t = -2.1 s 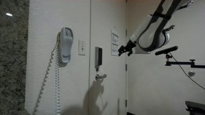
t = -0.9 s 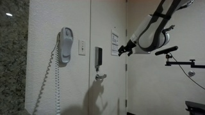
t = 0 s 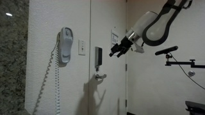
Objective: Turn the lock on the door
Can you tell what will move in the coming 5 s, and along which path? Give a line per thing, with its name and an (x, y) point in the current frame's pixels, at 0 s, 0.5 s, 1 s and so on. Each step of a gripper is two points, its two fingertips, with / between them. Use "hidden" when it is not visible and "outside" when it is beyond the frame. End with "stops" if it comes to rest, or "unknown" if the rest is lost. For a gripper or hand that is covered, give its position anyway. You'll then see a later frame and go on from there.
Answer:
gripper: (117, 56)/(110, 55) (116, 59)/(110, 58) (116, 60)/(110, 59) (115, 58)/(109, 56) (113, 56)/(108, 53) (113, 58)/(108, 56) (112, 60)/(107, 59) (109, 62)/(104, 62) (106, 66)/(101, 66) (105, 69)/(100, 69) (105, 71)/(100, 71)

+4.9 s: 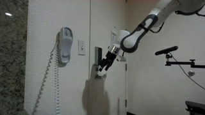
gripper: (106, 70)/(100, 71) (106, 71)/(101, 72) (105, 67)/(100, 69) (105, 75)/(99, 78) (105, 76)/(99, 79) (105, 72)/(99, 75) (105, 71)/(98, 74) (106, 69)/(100, 71) (106, 67)/(99, 69) (103, 67)/(97, 68) (103, 67)/(97, 68)

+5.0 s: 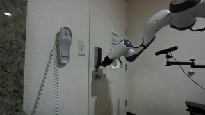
gripper: (103, 67)/(97, 68) (103, 66)/(97, 67) (102, 68)/(96, 69) (102, 67)/(96, 68) (103, 68)/(96, 69) (103, 68)/(97, 69) (100, 69)/(97, 69) stops

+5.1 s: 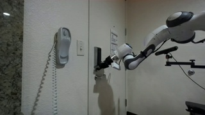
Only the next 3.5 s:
gripper: (98, 69)/(97, 69) (98, 70)/(96, 70) (99, 72)/(93, 71) (102, 69)/(95, 69) (101, 73)/(95, 73) (100, 75)/(98, 75) (109, 70)/(109, 70) (120, 71)/(120, 71)

